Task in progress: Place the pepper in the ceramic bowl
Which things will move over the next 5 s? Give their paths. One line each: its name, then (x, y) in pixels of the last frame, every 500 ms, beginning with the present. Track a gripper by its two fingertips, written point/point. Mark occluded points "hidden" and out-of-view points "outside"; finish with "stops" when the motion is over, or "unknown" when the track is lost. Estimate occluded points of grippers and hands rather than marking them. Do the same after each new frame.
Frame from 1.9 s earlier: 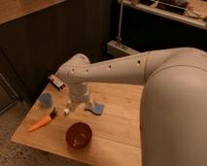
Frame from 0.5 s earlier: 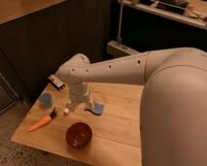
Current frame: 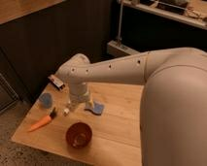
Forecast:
robot's right gripper: (72, 110)/(92, 107) (68, 113)/(88, 109) (52, 124)/(71, 115) (29, 138)/(48, 122) (26, 137)/(41, 120) (26, 137)/(41, 119) (29, 136)/(40, 117) (30, 134)/(39, 115) (33, 130)/(41, 113) (36, 129)/(41, 115) (38, 122)/(38, 121)

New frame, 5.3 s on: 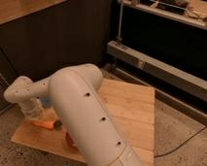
orange toy carrot: (48, 125) (53, 126) (54, 126) (54, 126) (54, 126) (54, 126) (54, 126) (54, 126) (54, 126) (53, 127) (51, 128)
robot's right gripper: (38, 121)/(38, 120) (38, 121)/(38, 119) (33, 128)/(40, 114) (31, 136)/(43, 113) (34, 139)/(45, 116) (39, 137)/(50, 116) (42, 137)/(52, 117) (43, 138)/(54, 117) (47, 135)/(54, 122) (48, 128)/(49, 126) (47, 128)/(48, 127)

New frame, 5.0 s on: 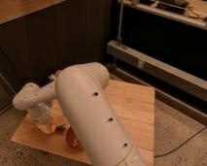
orange toy carrot: (51, 128) (48, 127) (45, 126) (46, 126) (46, 126) (51, 127) (56, 127) (61, 131) (67, 135) (72, 137) (75, 139)
robot's right gripper: (47, 128)/(48, 127) (44, 127)/(45, 126) (43, 126)/(43, 125) (41, 125)/(42, 124) (43, 125)/(43, 124) (46, 126)/(47, 124) (53, 126)/(54, 124) (58, 129)/(59, 128) (65, 133)/(66, 131) (69, 135)/(70, 133) (72, 136)/(73, 134)

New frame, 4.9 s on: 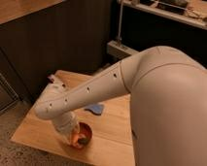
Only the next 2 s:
orange toy carrot: (74, 139) (77, 140) (79, 140) (80, 138) (80, 140)
robot's right gripper: (71, 136)/(72, 134) (74, 136)/(75, 135) (74, 141)/(81, 132) (69, 146)/(85, 125) (68, 146)/(85, 124)

